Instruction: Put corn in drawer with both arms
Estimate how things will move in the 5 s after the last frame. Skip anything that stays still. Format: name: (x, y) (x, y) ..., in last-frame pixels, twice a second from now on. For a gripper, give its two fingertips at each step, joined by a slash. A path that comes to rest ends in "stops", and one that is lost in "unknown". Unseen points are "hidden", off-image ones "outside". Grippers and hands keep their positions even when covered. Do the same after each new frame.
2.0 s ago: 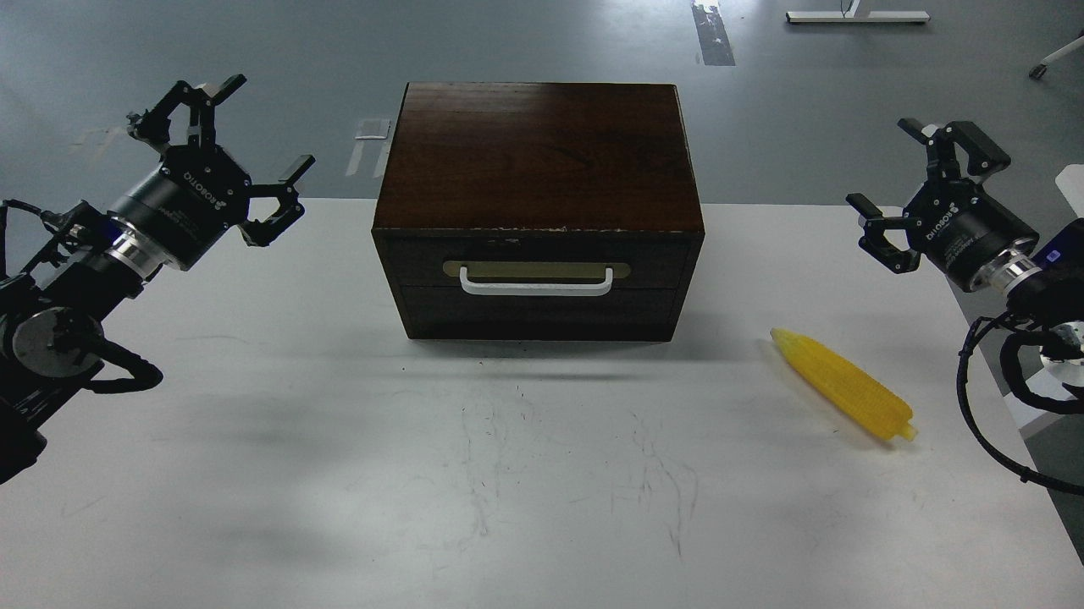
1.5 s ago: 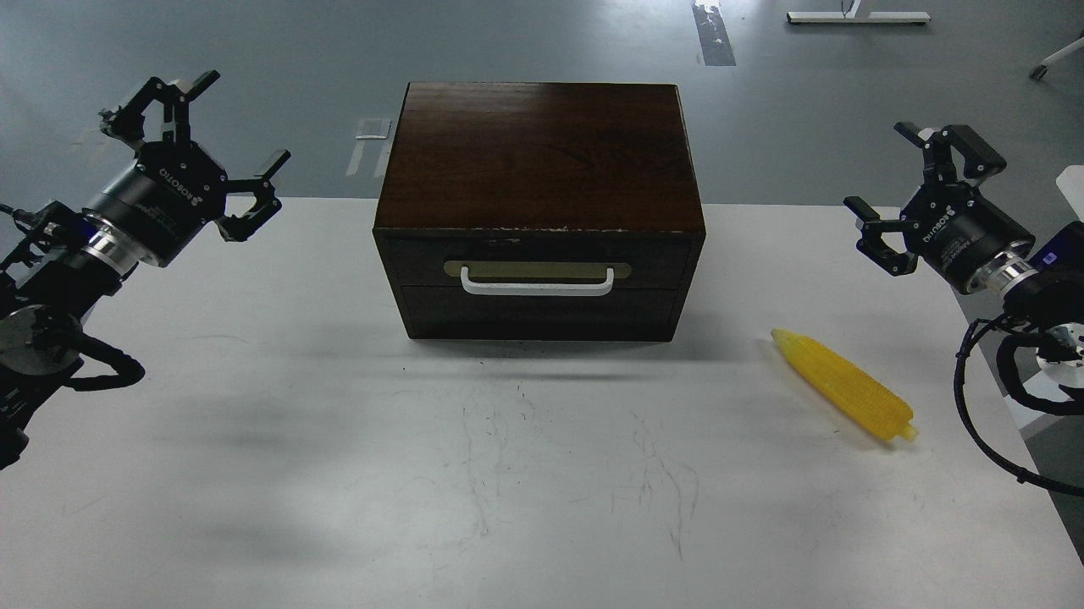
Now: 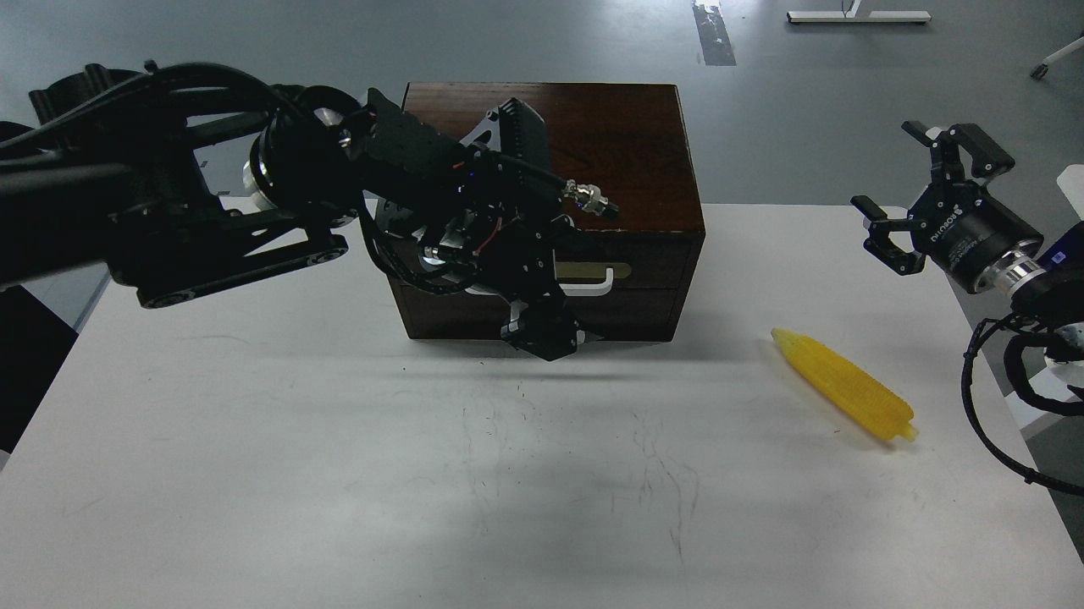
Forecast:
wooden drawer with white handle: (537, 262) (537, 262) (537, 262) (537, 262) (537, 265) (539, 272) (541, 285) (542, 299) (539, 307) (543, 311) (548, 311)
robot's left gripper: (598, 332)/(587, 249) (567, 333)/(558, 255) (555, 334)/(545, 260) (548, 346)/(538, 273) (548, 358)/(538, 287) (547, 379)/(538, 307) (562, 431)/(562, 353) (555, 460)/(559, 378) (544, 474)/(550, 391) (542, 476)/(555, 393) (551, 485)/(568, 402)
robot's right gripper: (915, 127)/(865, 195) (914, 128)/(864, 196) (922, 124)/(871, 193) (924, 125)/(872, 193) (942, 129)/(889, 198) (943, 132)/(890, 201) (948, 131)/(895, 200) (956, 130)/(902, 199) (956, 130)/(902, 200) (956, 139)/(903, 207) (955, 143)/(902, 211)

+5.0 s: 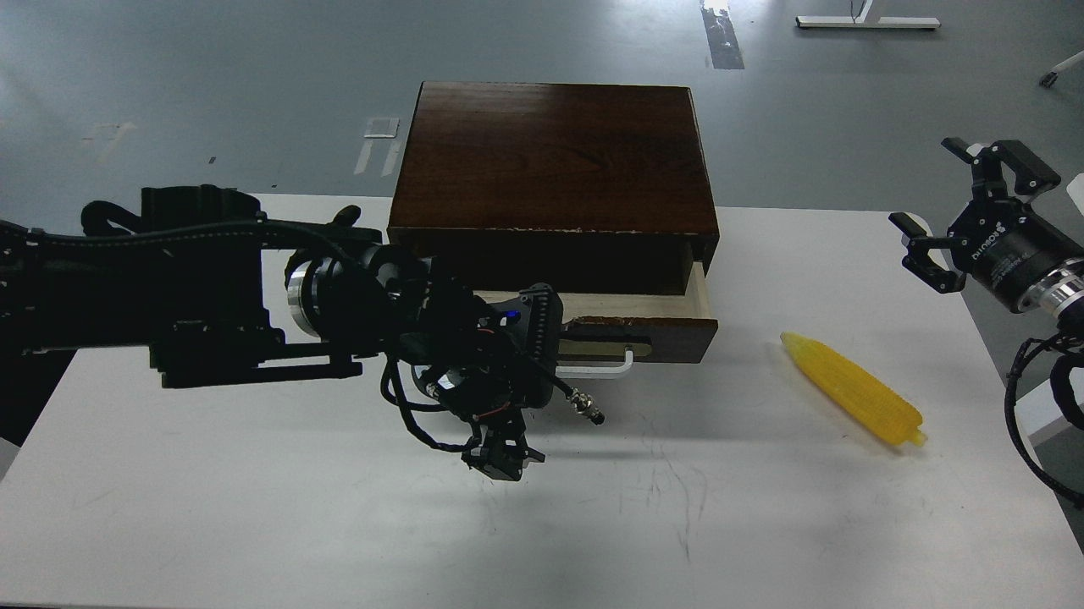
robot's left gripper: (549, 486)/(567, 402) (547, 484)/(565, 401) (533, 486)/(552, 404) (538, 475)/(560, 393) (543, 471)/(565, 388) (549, 472)/(572, 388) (615, 417)/(621, 323) (667, 159)/(628, 173) outside/(428, 59) (303, 46)/(353, 122) (296, 37)/(349, 115)
robot's right gripper: (955, 143)/(902, 211) (955, 143)/(902, 211) (956, 144)/(904, 212) (955, 146)/(902, 214) (954, 149)/(902, 217) (950, 150)/(898, 218) (955, 153)/(904, 221) (979, 134)/(924, 202) (1009, 119)/(957, 190) (923, 182)/(946, 227) (862, 345)/(915, 334)

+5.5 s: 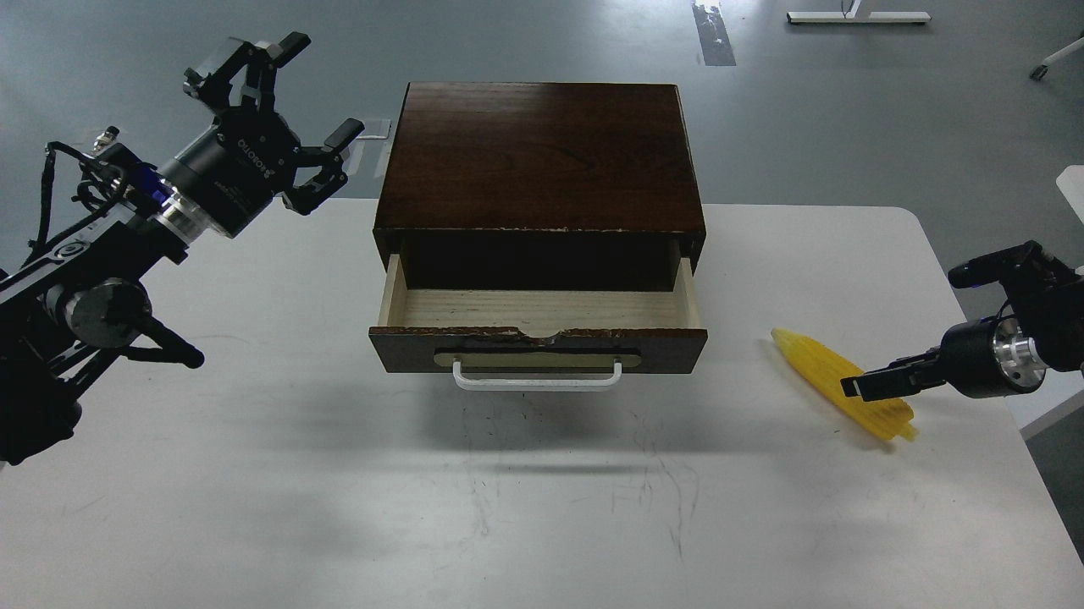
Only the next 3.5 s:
yellow corn cob: (843, 384) (831, 336) (813, 271) (713, 210) (613, 238) (555, 259) (568, 288) (572, 294)
robot's left gripper: (294, 31)/(349, 110) (284, 30)/(340, 110) (280, 28)/(336, 108) (276, 25)/(333, 106) (279, 27)/(336, 107) (279, 26)/(336, 106) (279, 26)/(336, 107) (287, 61)/(342, 137)
robot's right gripper: (843, 383)/(892, 367) (844, 389)/(850, 387) (813, 274)/(815, 273) (638, 150)/(640, 147) (569, 253)/(576, 241) (554, 282)/(589, 226) (629, 44)/(676, 62) (853, 71)/(819, 146)

